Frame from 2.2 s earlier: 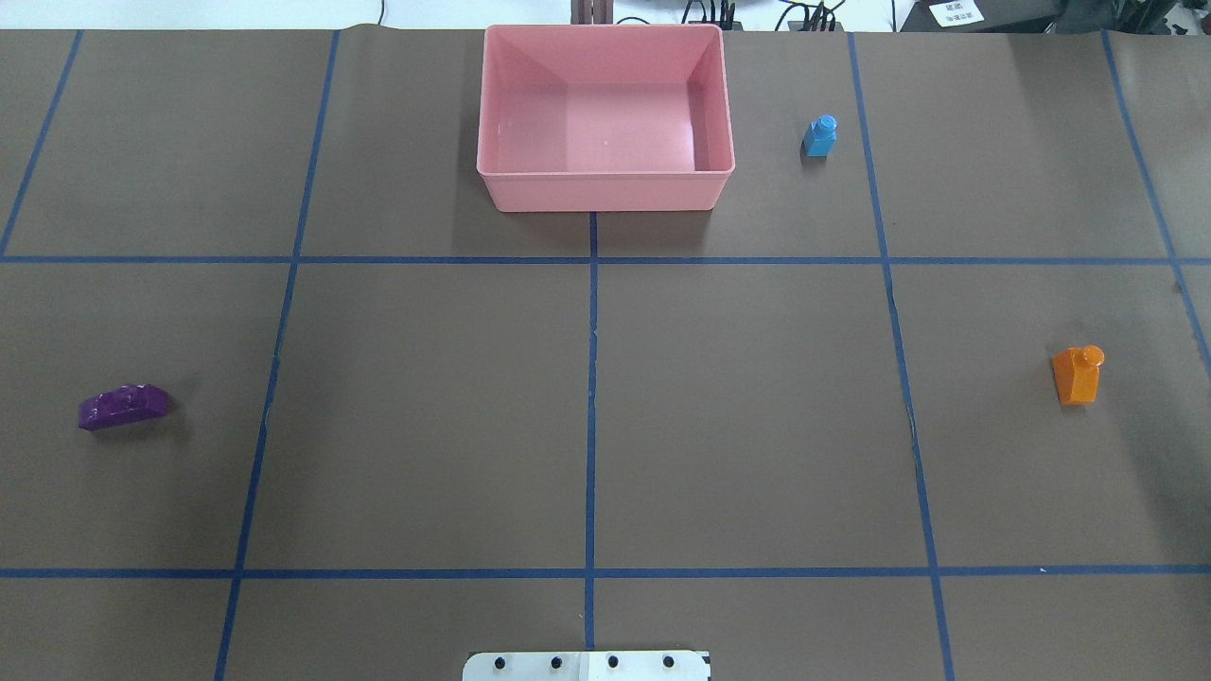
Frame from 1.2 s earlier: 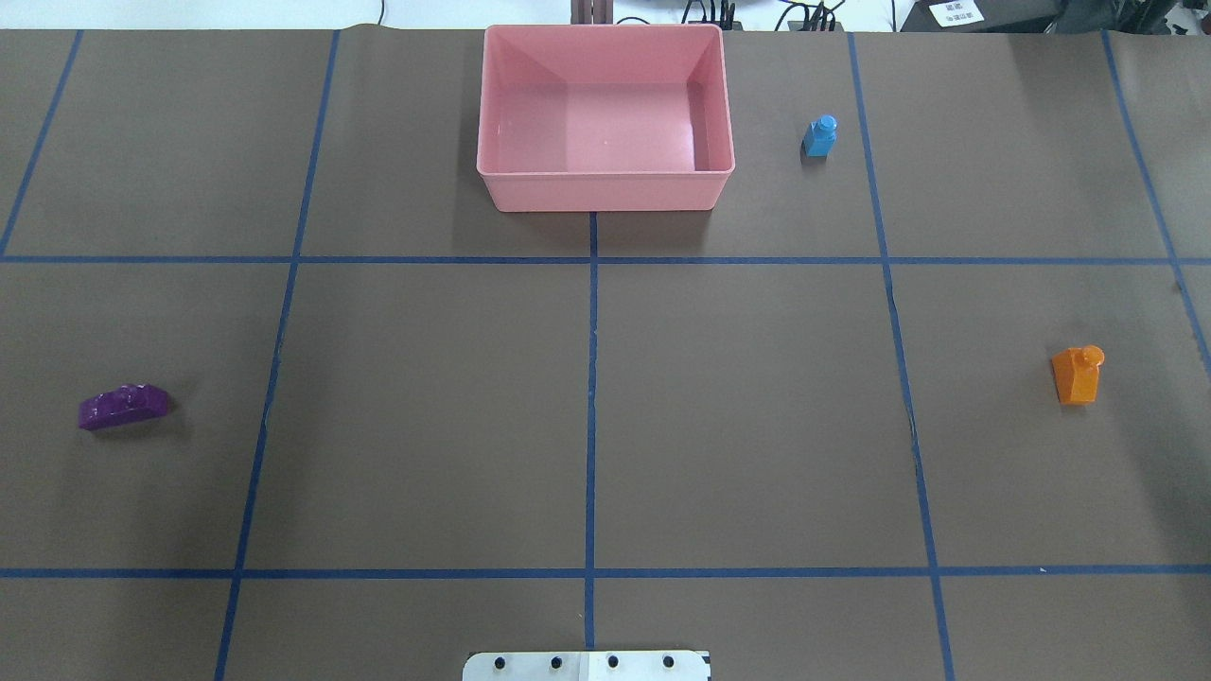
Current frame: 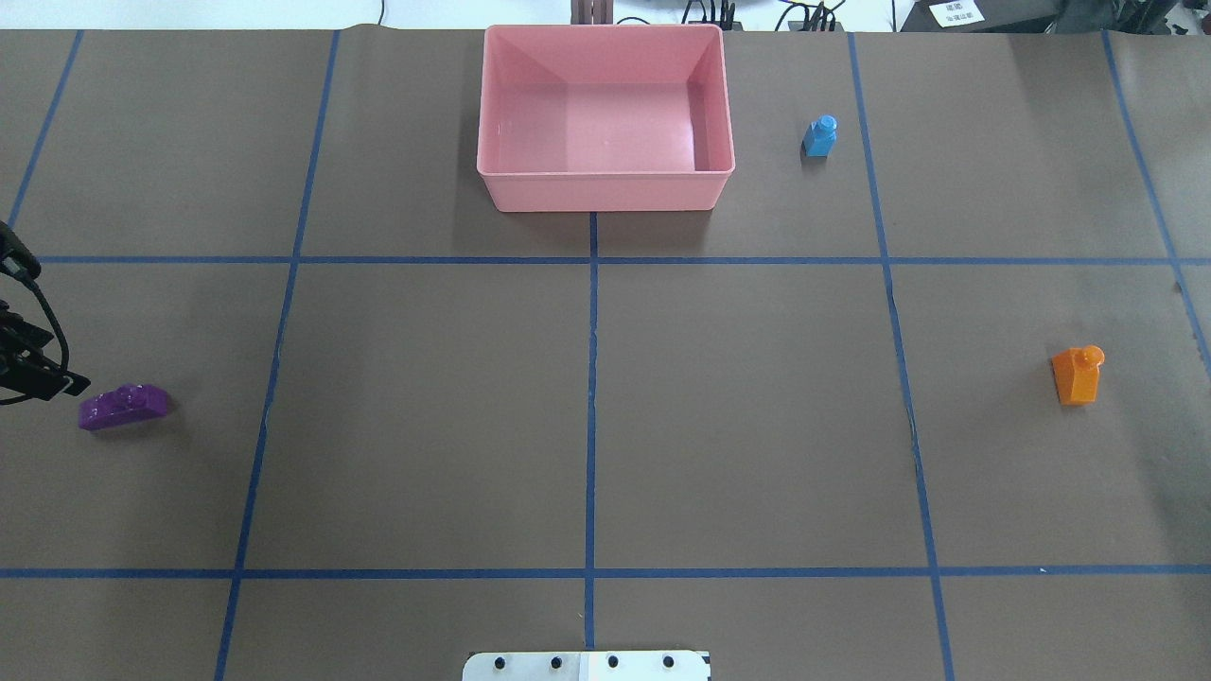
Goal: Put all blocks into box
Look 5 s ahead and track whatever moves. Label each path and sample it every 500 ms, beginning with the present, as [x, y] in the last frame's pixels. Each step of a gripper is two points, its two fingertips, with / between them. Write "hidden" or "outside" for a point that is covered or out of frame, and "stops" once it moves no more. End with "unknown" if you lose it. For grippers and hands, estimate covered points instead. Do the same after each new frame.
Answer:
purple block: [123, 407] [123, 407] [123, 407] [123, 407] [123, 407] [221, 366] [381, 274] [481, 194] [546, 129] [561, 133] [564, 142]
robot's left gripper: [45, 344]/[80, 388] [92, 359]/[114, 412] [113, 364]/[134, 418] [120, 378]/[140, 431] [129, 390]/[145, 430] [199, 368]/[215, 382] [381, 252]/[407, 256] [527, 160]/[554, 158] [541, 112]/[567, 107] [540, 93]/[570, 85] [530, 83]/[595, 63]
robot's right gripper: outside outside outside outside outside outside outside outside outside outside [1137, 307]/[1194, 294]

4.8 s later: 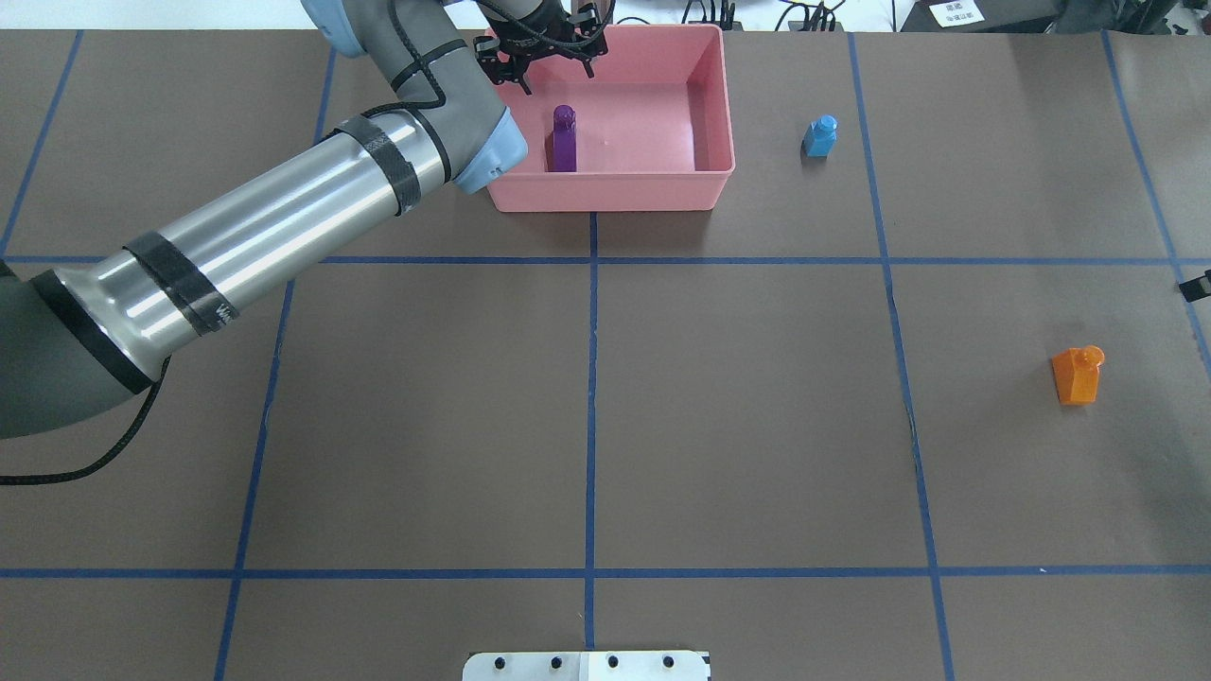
orange block: [1077, 375] [1077, 375] [1077, 375] [1077, 375] [1083, 383] [1050, 351] [892, 197] [736, 102] [673, 130] [623, 151] [632, 151]
robot's left gripper: [531, 87]/[587, 72] [531, 84]/[597, 64] [535, 85]/[602, 64] [534, 90]/[602, 69] [494, 128]/[563, 107] [404, 180]/[472, 162] [233, 282]/[302, 283] [76, 375]/[142, 397] [10, 455]/[74, 484] [32, 550]/[96, 585] [37, 635]/outside
robot's right gripper: [1182, 295]/outside [1085, 326]/[1147, 317] [1043, 348]/[1106, 338] [1032, 354]/[1088, 348] [1057, 375]/[1081, 374] [1022, 342]/[1047, 341] [863, 178]/[890, 181] [708, 75]/[732, 84] [644, 75]/[667, 85] [614, 85]/[661, 106] [613, 54]/[675, 83]

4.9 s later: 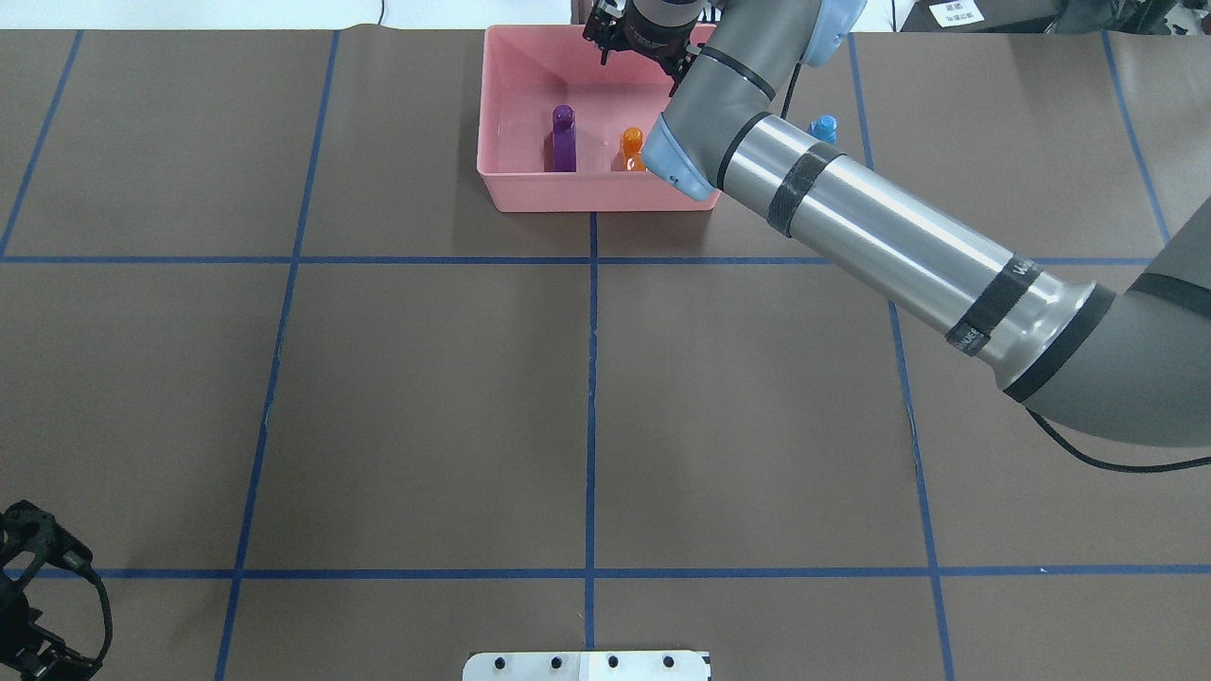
small blue block: [819, 136] hidden [819, 136] [819, 136] [819, 136] [819, 136] [819, 136] [819, 136] [821, 133] [821, 95] [782, 46]
long blue block: hidden hidden hidden hidden hidden [112, 657] [200, 537] [287, 417] [380, 294] [503, 161] [553, 78]
robot's left gripper: [35, 620]/[91, 668] outside outside outside outside outside [169, 592]/[192, 603] [258, 451]/[283, 458] [369, 286]/[397, 288] [495, 145]/[524, 143] [547, 62]/[573, 56]
robot's right gripper: [608, 61]/[670, 90] [671, 44]/[734, 72] [763, 66]/[826, 88] [798, 94]/[860, 112] [824, 122]/[886, 135] [822, 137]/[883, 147] [797, 138]/[858, 145] [787, 132]/[844, 139] [796, 141]/[837, 146] [811, 101]/[833, 105] [760, 36]/[786, 42]

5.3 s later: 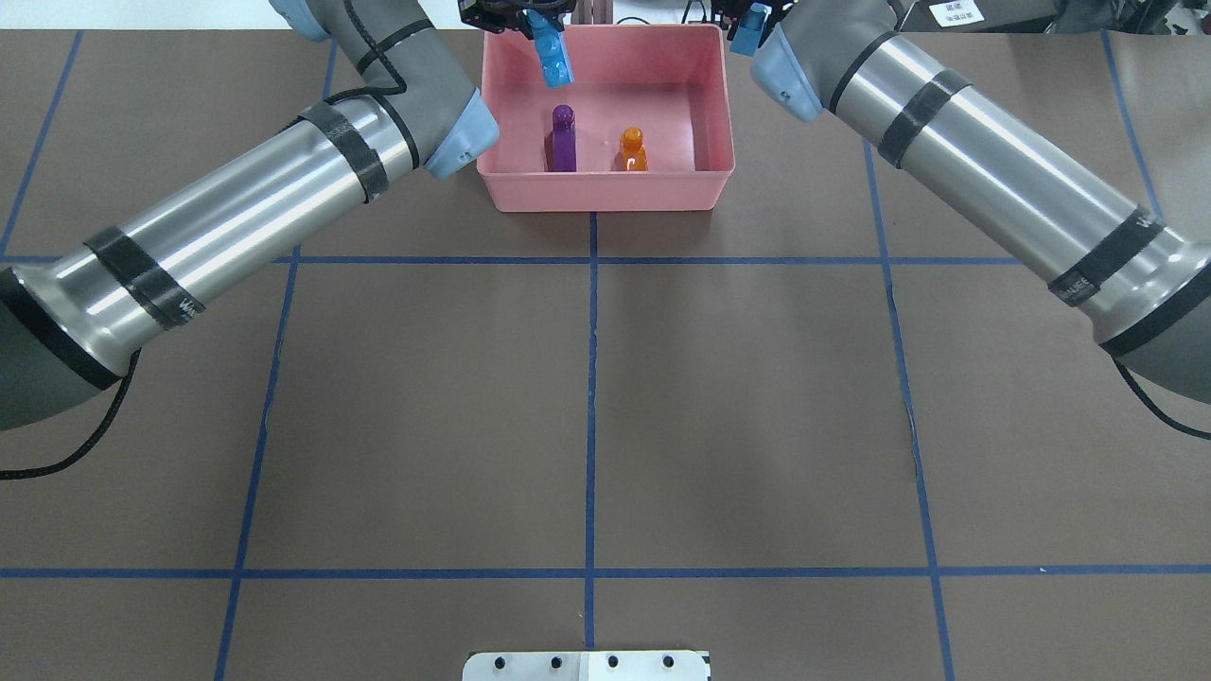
small blue block: [749, 30] [708, 53] [685, 94] [674, 131] stops
long blue block: [547, 44] [524, 103] [515, 125] stops
robot's left gripper: [532, 32]/[557, 26] outside outside [361, 3]/outside [301, 69]/[364, 44] [195, 154]/[273, 148] [140, 236]/[229, 241] [137, 246]/[226, 252] [133, 240]/[223, 247] stops
robot's right gripper: [731, 36]/[756, 43] [693, 57]/[718, 64] [661, 71]/[692, 82] [719, 64]/[787, 93] [1000, 196]/[1072, 212] outside outside outside outside outside outside

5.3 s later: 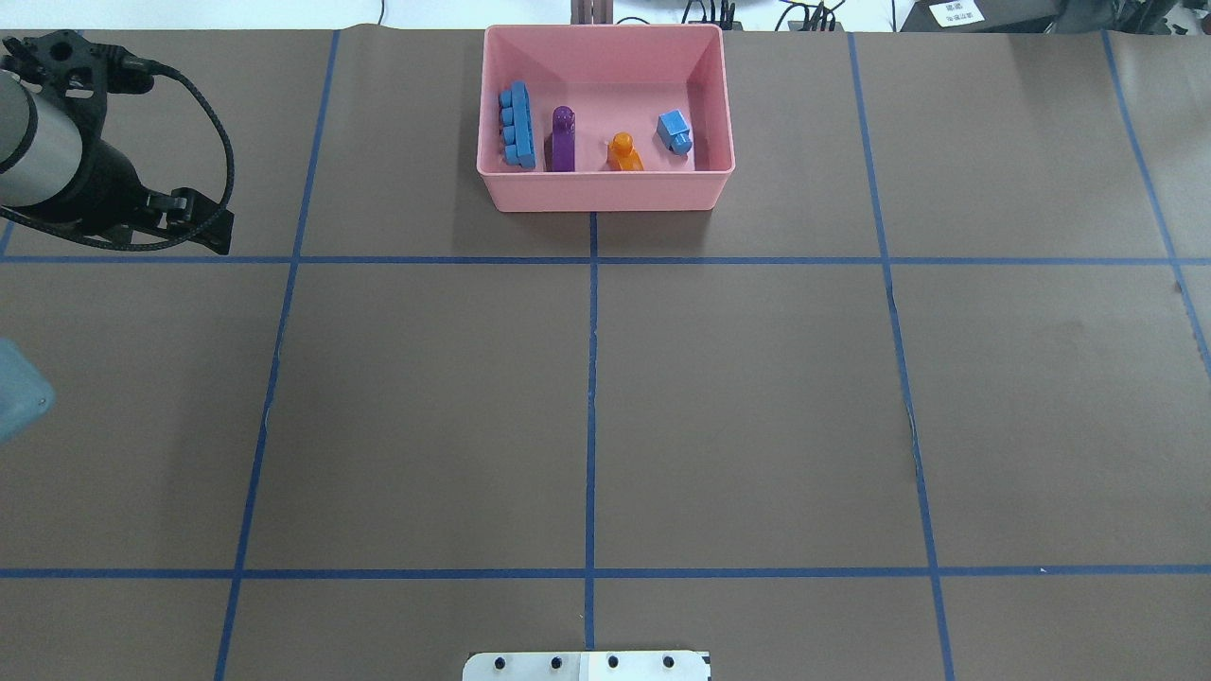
green block: hidden hidden [1039, 208] [878, 134] [688, 93] [619, 126] [609, 149] stops
robot's left gripper: [133, 237]/[224, 245] [132, 239]/[223, 247] [129, 246]/[220, 254] [123, 257]/[213, 264] [97, 290]/[189, 298] [95, 302]/[187, 311] [70, 318]/[158, 335] outside/[36, 289] outside outside outside
robot's right gripper: outside outside [1118, 324]/[1139, 333] [852, 134]/[879, 140] [645, 95]/[672, 99] [590, 90]/[633, 98] [737, 129]/[813, 141] [1064, 213]/[1142, 213] outside outside outside

